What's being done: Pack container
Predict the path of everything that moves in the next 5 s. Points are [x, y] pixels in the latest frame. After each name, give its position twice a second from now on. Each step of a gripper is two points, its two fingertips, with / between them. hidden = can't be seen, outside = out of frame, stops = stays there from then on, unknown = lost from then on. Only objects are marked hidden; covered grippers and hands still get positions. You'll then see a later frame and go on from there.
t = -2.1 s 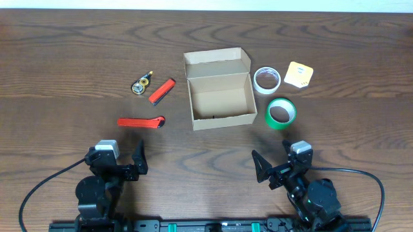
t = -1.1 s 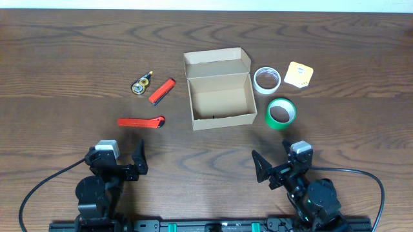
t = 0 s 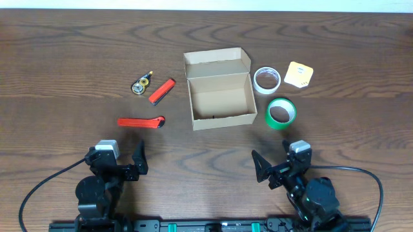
green tape roll: [281, 113] [281, 113] [281, 113] [281, 113] [281, 113] [281, 113] [281, 113] [281, 114] [282, 99] [262, 72] [224, 77]
robot's left gripper: [111, 140]/[142, 141] [108, 144]/[139, 142] [90, 104]/[126, 102] [62, 90]/[98, 84] [63, 107]/[97, 99] stops
robot's right gripper: [254, 151]/[282, 142] [265, 142]/[296, 139] [290, 110]/[326, 113] [300, 93]/[333, 99] [296, 87]/[321, 94] [279, 101]/[304, 105] [282, 108]/[307, 111] [285, 120]/[300, 122] [294, 112]/[294, 112] [278, 67]/[279, 67] [225, 77]/[225, 77]

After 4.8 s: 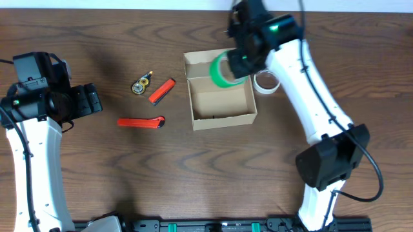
green tape roll: [228, 69] [216, 89] [208, 100] [205, 101] stops
white tape roll: [267, 80] [267, 80] [267, 80] [267, 80] [267, 80] [267, 80] [267, 80] [267, 77] [268, 64] [269, 52] [261, 44]
robot's right gripper: [237, 69]/[238, 69] [223, 90]/[224, 90] [216, 98]/[217, 97] [212, 101]/[222, 95] [217, 76]/[234, 67] [286, 55]/[309, 55] [274, 85]/[294, 86] [271, 83]/[289, 86] [276, 86]/[280, 87] [279, 87]/[279, 87] [277, 32]/[277, 32]

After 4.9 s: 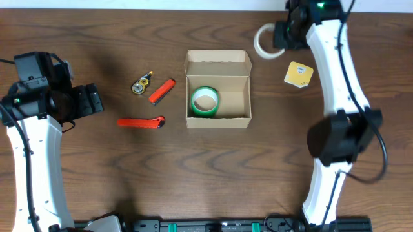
white tape roll: [270, 41] [225, 54] [205, 93] [203, 97] stops
robot's right gripper: [283, 39]/[283, 39] [237, 49]/[237, 49] [215, 85]/[215, 85] [210, 94]/[217, 89] [211, 87]/[220, 80] [250, 58]/[265, 51] [300, 65]/[320, 68] [289, 77]/[311, 81] [288, 70]/[315, 76] [287, 74]/[313, 81] [290, 76]/[308, 81]

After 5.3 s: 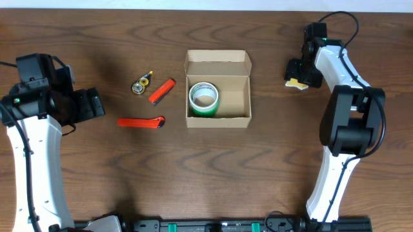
yellow sticky note pad: [299, 77] [298, 55] [266, 51] [225, 63] [211, 75] [208, 86] [204, 95] stops
robot's left gripper: [66, 113]/[99, 104] [65, 112]/[99, 103] [64, 109]/[98, 100] [64, 108]/[98, 99] [64, 108]/[98, 99] [64, 108]/[98, 99] [64, 108]/[98, 99] [64, 108]/[98, 99] [64, 108]/[98, 99] [80, 106]/[111, 98] [100, 117]/[129, 113]
robot's right gripper: [290, 79]/[308, 84] [290, 55]/[310, 59] [252, 53]/[276, 49] [212, 74]/[235, 63] [204, 91]/[224, 80] [201, 95]/[221, 84] [196, 103]/[216, 91] [195, 103]/[216, 90] [195, 94]/[219, 79] [233, 65]/[264, 52] [312, 39]/[351, 39]

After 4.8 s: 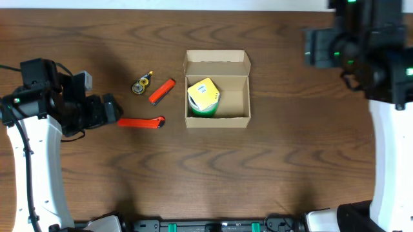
small red stapler: [162, 92] [162, 92] [162, 92] [162, 92] [162, 92] [162, 92] [163, 89] [160, 76] [158, 62] [189, 65] [217, 76]
robot's left gripper: [92, 119]/[121, 111] [118, 121]/[146, 123] [130, 84]/[155, 97] [147, 88]/[168, 104] [149, 84]/[170, 100] [151, 91]/[170, 105] [159, 97]/[161, 99] [156, 86]/[159, 87] [149, 71]/[153, 72] [187, 68]/[190, 68] [220, 85]/[224, 85]
robot's right gripper: [309, 41]/[348, 39] [305, 41]/[342, 40] [295, 45]/[329, 44] [295, 45]/[331, 44] [332, 47]/[370, 53] [351, 51]/[389, 61] [352, 50]/[389, 61] [351, 50]/[387, 61] [348, 49]/[385, 60] stops

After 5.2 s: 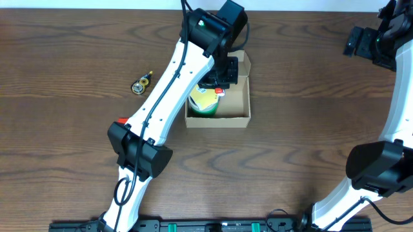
small red stapler: [221, 79] [225, 92] [232, 98] [233, 101] [231, 104] stops
robot's left gripper: [219, 86]/[223, 86] [224, 101]/[228, 101] [231, 98]/[235, 99] [235, 108]/[238, 109] [233, 109]/[239, 110] [219, 66]/[233, 69] [147, 45]/[164, 48] [120, 74]/[143, 80] [130, 76]/[151, 84] stops

